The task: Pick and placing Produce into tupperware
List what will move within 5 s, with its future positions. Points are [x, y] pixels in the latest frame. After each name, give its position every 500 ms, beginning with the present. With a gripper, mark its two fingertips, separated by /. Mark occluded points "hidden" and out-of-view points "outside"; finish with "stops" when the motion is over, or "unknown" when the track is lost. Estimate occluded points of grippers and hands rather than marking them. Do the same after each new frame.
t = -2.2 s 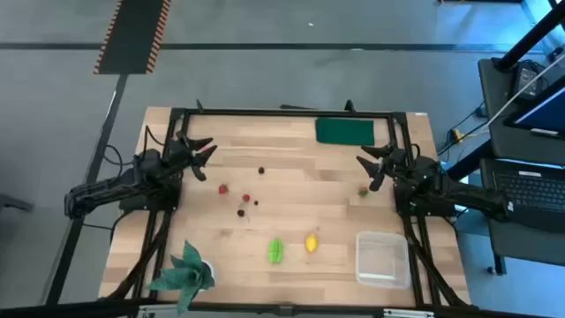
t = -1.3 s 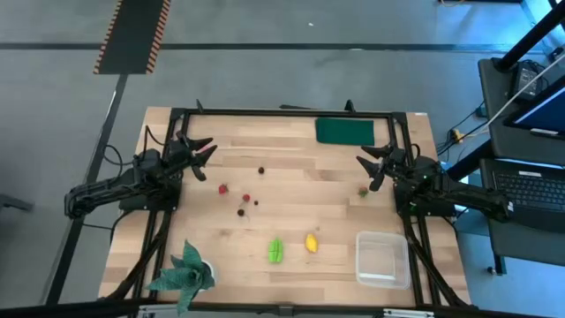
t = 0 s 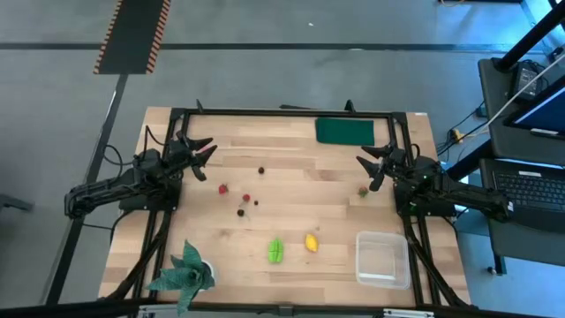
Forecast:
robot's right gripper: [357, 157]/[361, 147] [357, 157]/[361, 147] [356, 161]/[361, 147] [371, 162]/[369, 145] [380, 158]/[375, 142] [363, 158]/[369, 145] [356, 182]/[362, 165] [360, 194]/[359, 175] [367, 197]/[361, 179] [366, 200]/[360, 185] [366, 199]/[360, 185]

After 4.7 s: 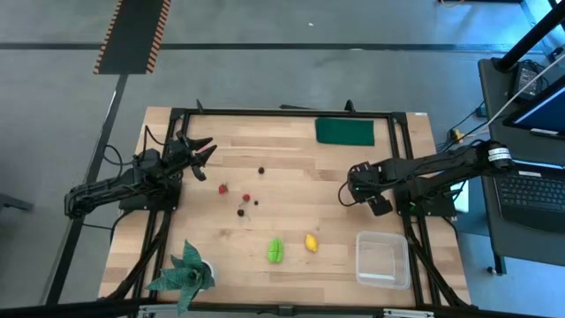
robot's right gripper: [367, 200]/[361, 186] [366, 199]/[359, 185] [368, 200]/[361, 187] [367, 199]/[362, 190] [363, 195]/[359, 188] [349, 188]/[348, 180] [353, 195]/[357, 188] [371, 233]/[377, 226] [372, 256]/[379, 251] [377, 254]/[384, 249] [376, 255]/[384, 249]

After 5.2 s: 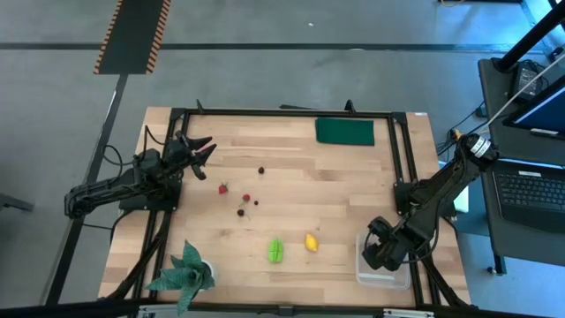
robot's right gripper: [375, 255]/[385, 249] [377, 270]/[386, 262] [359, 253]/[366, 243] [327, 225]/[331, 211] [309, 221]/[320, 203] [305, 240]/[321, 225] [311, 245]/[326, 230] [307, 250]/[322, 235] [306, 253]/[320, 238] [307, 251]/[319, 238] [308, 249]/[317, 239]

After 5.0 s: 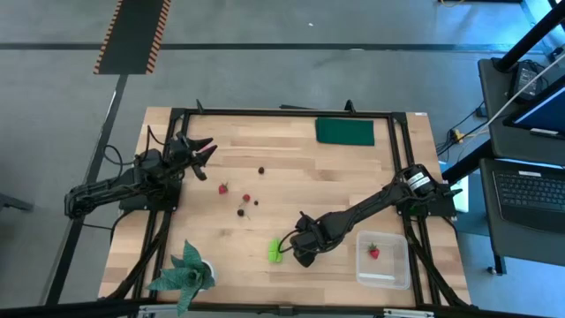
yellow lemon: hidden hidden hidden hidden [329, 235] hidden hidden [382, 267] [375, 268] [367, 272] [365, 274]
robot's right gripper: [308, 249]/[317, 239] [309, 249]/[317, 240] [312, 249]/[319, 239] [314, 237]/[321, 224] [348, 258]/[357, 245] [383, 261]/[396, 253] [379, 265]/[388, 259] [370, 264]/[377, 257] [345, 249]/[349, 240] [334, 240]/[341, 219] [324, 246]/[327, 221]

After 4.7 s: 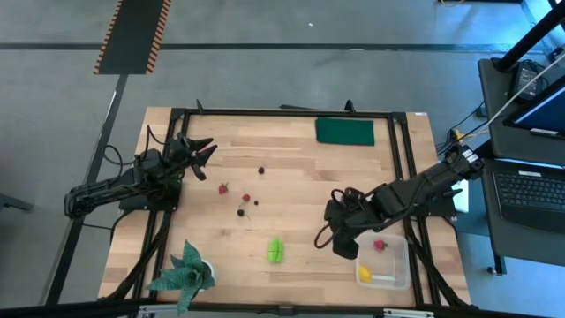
robot's left gripper: [214, 139]/[217, 145] [214, 139]/[217, 145] [215, 142]/[218, 148] [216, 144]/[219, 150] [215, 141]/[219, 150] [212, 137]/[217, 148] [210, 134]/[214, 145] [219, 139]/[223, 148] [230, 142]/[233, 151] [252, 141]/[256, 148] [258, 137]/[264, 146]
robot's right gripper: [333, 239]/[338, 215] [319, 235]/[322, 210] [316, 203]/[322, 179] [316, 192]/[320, 171] [328, 187]/[332, 168] stops

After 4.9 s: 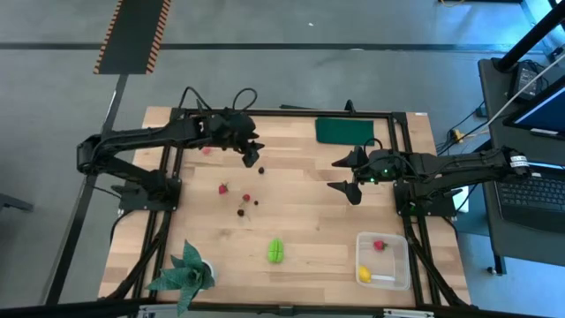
robot's left gripper: [259, 137]/[264, 145] [258, 136]/[266, 151] [258, 154]/[268, 164] [256, 162]/[268, 169] [256, 166]/[268, 173] [256, 165]/[267, 172] [256, 170]/[265, 175] stops

